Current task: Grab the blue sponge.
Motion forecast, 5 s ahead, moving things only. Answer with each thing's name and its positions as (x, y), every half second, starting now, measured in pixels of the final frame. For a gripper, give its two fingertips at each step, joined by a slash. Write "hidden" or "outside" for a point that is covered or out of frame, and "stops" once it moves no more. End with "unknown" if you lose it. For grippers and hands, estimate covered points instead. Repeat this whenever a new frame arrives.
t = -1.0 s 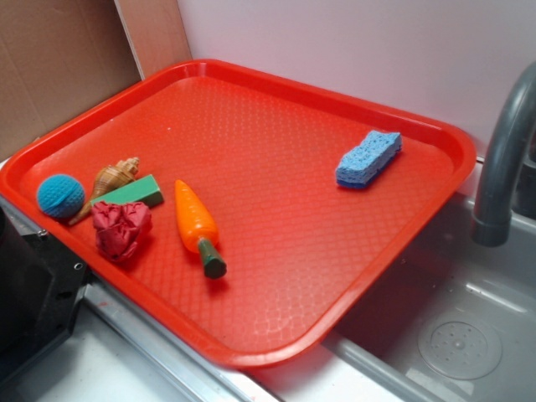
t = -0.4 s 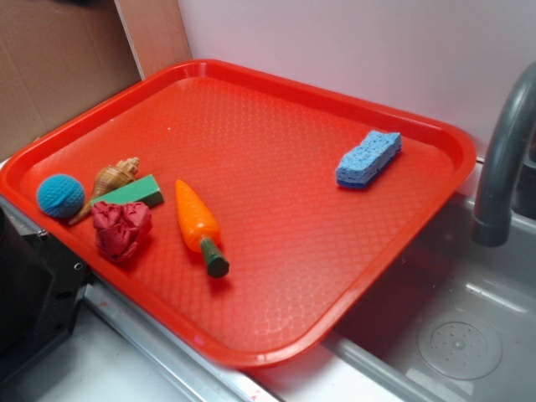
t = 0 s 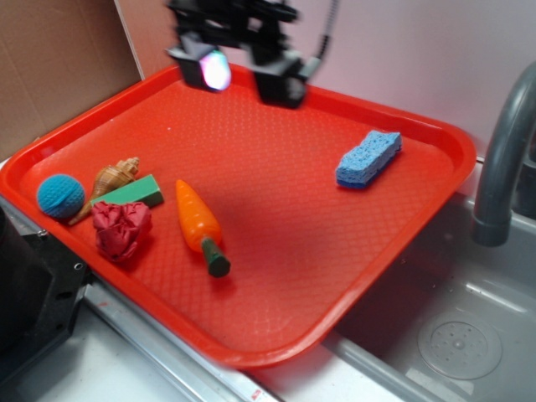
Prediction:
blue sponge: (368, 159) (369, 158) (370, 157) (345, 118) (283, 121) stops
robot's right gripper: (220, 90)/(281, 101) (304, 135)/(365, 150) (322, 171)/(373, 186) (319, 139)/(347, 149) (222, 64)/(237, 69) (209, 55)/(238, 63) (205, 87)/(271, 90) (214, 103)/(264, 114) (246, 124)/(294, 135) (250, 130)/(287, 139) (234, 95)/(250, 100)

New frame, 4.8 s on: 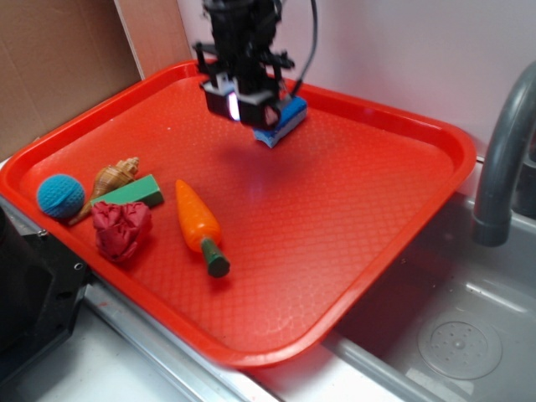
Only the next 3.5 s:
blue sponge: (281, 121) (281, 121) (281, 121) (281, 121) (281, 121) (281, 121) (256, 109) (232, 97)
robot's right gripper: (248, 121)/(269, 126) (203, 75)/(217, 80) (168, 40)/(187, 46) (152, 35)/(204, 51) (218, 63)/(269, 79) (256, 109)/(300, 124) (270, 120)/(308, 132) (212, 86)/(244, 95)

